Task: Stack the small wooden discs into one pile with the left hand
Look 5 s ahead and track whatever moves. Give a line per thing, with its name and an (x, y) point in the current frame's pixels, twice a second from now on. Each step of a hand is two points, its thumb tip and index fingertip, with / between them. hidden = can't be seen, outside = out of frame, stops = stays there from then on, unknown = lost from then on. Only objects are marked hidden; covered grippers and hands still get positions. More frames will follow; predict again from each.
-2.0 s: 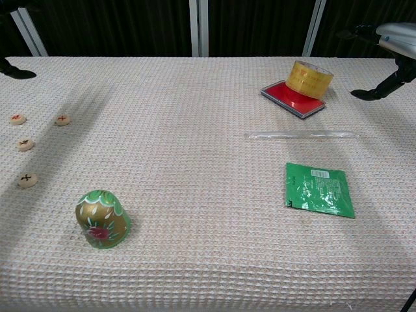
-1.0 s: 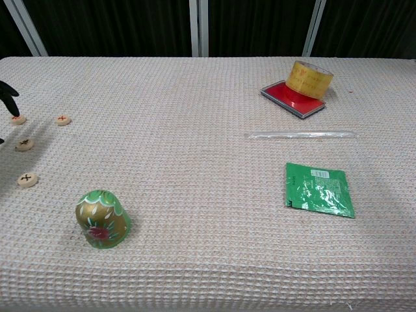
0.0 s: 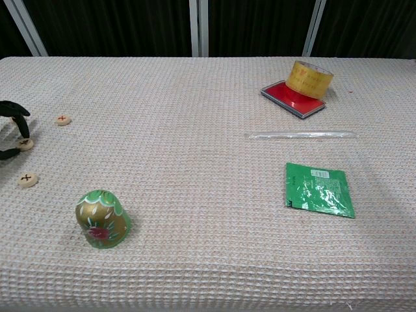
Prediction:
wooden disc with black character: (25, 145) (42, 118) (56, 109) (60, 113) stops
wooden disc with red character: (18, 119) (18, 119) (18, 119) (18, 119) (18, 119) (18, 119) (18, 119) (18, 119) (18, 119) (14, 119) (47, 98)
left robot hand: (20, 151)/(27, 137) (38, 124)/(42, 112) (52, 114)/(55, 103) (56, 118)/(59, 108) (56, 121)/(59, 110) (58, 121)/(61, 111) (53, 117)/(62, 106) (14, 122)/(22, 109) (21, 124)/(26, 113) (20, 122)/(22, 116) (53, 101)/(56, 95)

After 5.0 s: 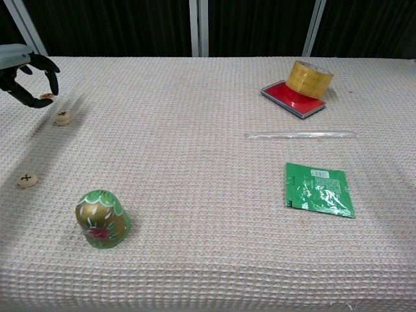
wooden disc with red character: (47, 98) (58, 109) (59, 111) (57, 111) (57, 111) (57, 111) (58, 112) stops
left robot hand: (53, 101)/(56, 95) (62, 111)/(65, 105) (66, 110)/(68, 106) (52, 106)/(58, 102) (35, 109)/(44, 107) (38, 110)/(48, 109) (43, 111)/(52, 109) (44, 108)/(53, 108) (28, 107)/(36, 96) outside outside

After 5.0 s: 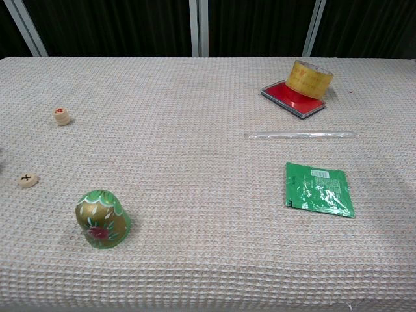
wooden disc with black character: hidden hidden hidden (55, 98) (58, 106) stops
left robot hand: outside outside outside (52, 103)/(59, 93) (55, 111)/(61, 101) (54, 112)/(59, 102) (55, 112)/(61, 103) (55, 112)/(62, 103) (45, 113)/(55, 100) (15, 126)/(25, 108) (19, 170)/(32, 153)

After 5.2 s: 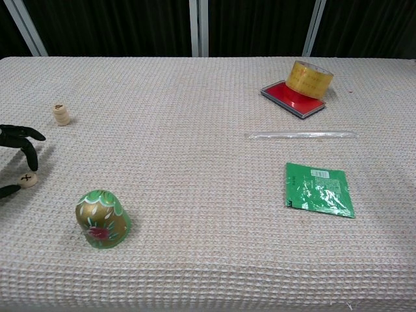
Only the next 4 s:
wooden disc with black cross: (27, 180) (27, 179) (14, 154) (42, 98) (55, 102) stops
left robot hand: (20, 187)/(34, 170) (25, 188)/(38, 174) (12, 162)/(22, 148) (43, 104)/(49, 94) (56, 107)/(62, 99) (58, 108)/(63, 100) (55, 109)/(61, 101) (48, 106)/(57, 87) outside

